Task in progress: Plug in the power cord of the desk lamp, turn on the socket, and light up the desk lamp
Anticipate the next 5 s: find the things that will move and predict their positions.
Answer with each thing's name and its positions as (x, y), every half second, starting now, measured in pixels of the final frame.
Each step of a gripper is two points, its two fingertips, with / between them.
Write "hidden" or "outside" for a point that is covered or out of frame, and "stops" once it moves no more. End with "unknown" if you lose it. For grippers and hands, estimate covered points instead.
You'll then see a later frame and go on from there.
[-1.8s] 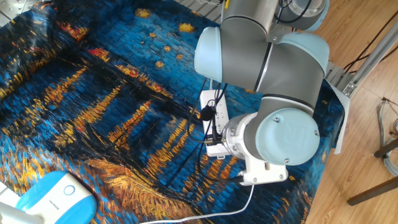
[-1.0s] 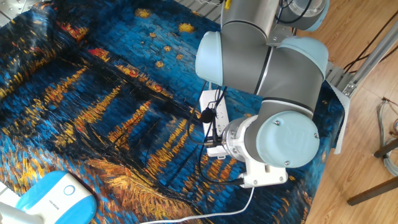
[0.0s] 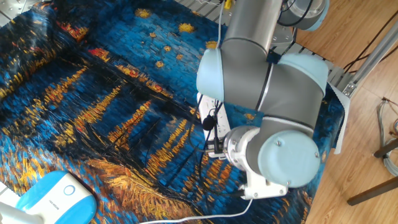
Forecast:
gripper: (227, 142)/(224, 143) (228, 146)/(225, 147) (231, 151)/(223, 152) (237, 136)/(211, 144) (229, 137)/(217, 139) (220, 136)/(219, 136) (214, 137)/(214, 137) (214, 140)/(214, 140) (219, 138)/(219, 138) stops

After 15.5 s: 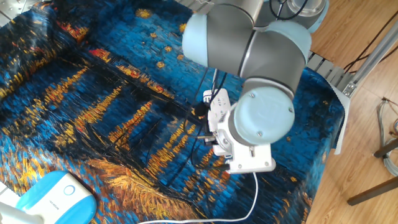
gripper: (225, 139)/(224, 139) (212, 141)/(212, 141) (186, 149)/(185, 149) (180, 164)/(180, 164) (170, 171)/(169, 171) (140, 176)/(139, 176) (129, 173)/(128, 173) (115, 170)/(114, 170) (87, 180)/(87, 180) (96, 181)/(95, 180) (88, 186)/(88, 186)

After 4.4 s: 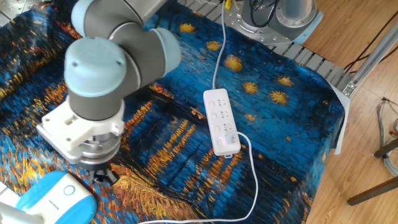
gripper: (93, 180)/(93, 180) (94, 185)/(93, 184) (77, 190)/(77, 190) (61, 199)/(60, 199) (57, 207)/(56, 206) (62, 200)/(62, 200) (63, 192)/(63, 192) (67, 192)/(67, 192) (66, 192)/(66, 191) (66, 192)/(66, 192) (69, 191)/(69, 190)

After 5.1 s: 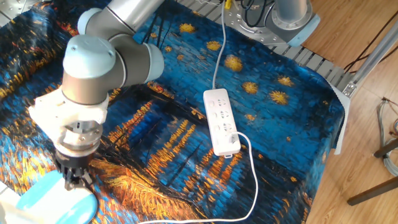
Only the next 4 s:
gripper: (70, 189)/(70, 188) (69, 183)/(68, 182) (74, 180)/(73, 179) (93, 160)/(93, 160) (111, 140)/(111, 140) (118, 135)/(118, 134) (128, 105)/(128, 105) (142, 91)/(141, 91) (146, 87)/(145, 87)

